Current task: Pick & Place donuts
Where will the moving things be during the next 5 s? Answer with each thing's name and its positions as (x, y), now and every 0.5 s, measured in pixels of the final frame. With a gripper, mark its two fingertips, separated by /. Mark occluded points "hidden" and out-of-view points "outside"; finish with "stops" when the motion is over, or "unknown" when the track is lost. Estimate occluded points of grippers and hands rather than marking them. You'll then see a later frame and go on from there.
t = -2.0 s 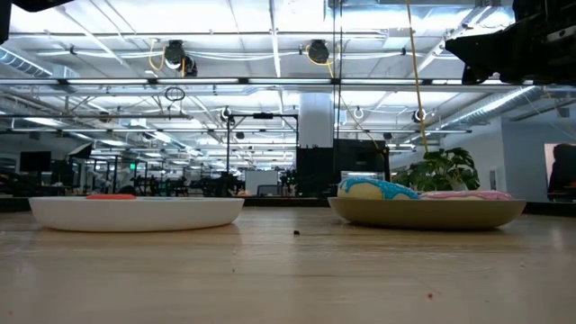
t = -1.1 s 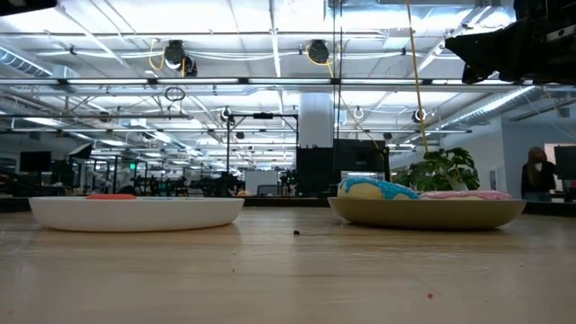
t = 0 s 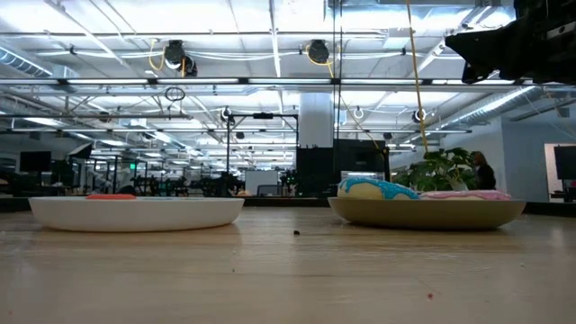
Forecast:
white frosted donut: hidden hidden hidden hidden (11, 104) (75, 144) (155, 194) (165, 206) stops
robot's left gripper: outside outside outside outside outside (186, 140)/(185, 140) (183, 196)/(182, 197) (178, 204)/(159, 208) (186, 161)/(168, 160) (156, 21)/(155, 19) (157, 37)/(157, 37)

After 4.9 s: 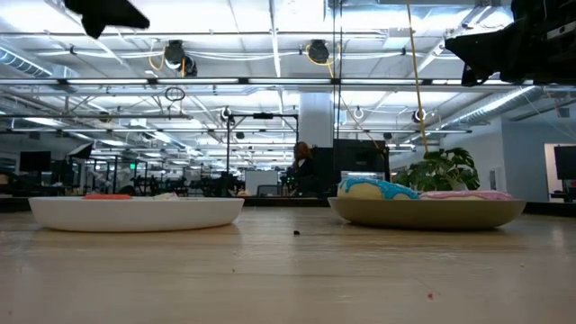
robot's left gripper: (153, 26)/(153, 26) (172, 53)/(172, 53) (137, 34)/(137, 34) (145, 87)/(144, 87) (145, 90)/(145, 90) (143, 104)/(143, 104) (138, 95)/(138, 95) (143, 98)/(140, 97) stops
robot's right gripper: (452, 65)/(452, 65) (447, 57)/(447, 57) (459, 57)/(459, 57) (453, 73)/(453, 73) (449, 77)/(449, 77) (451, 73)/(451, 73) (447, 95)/(447, 95) stops

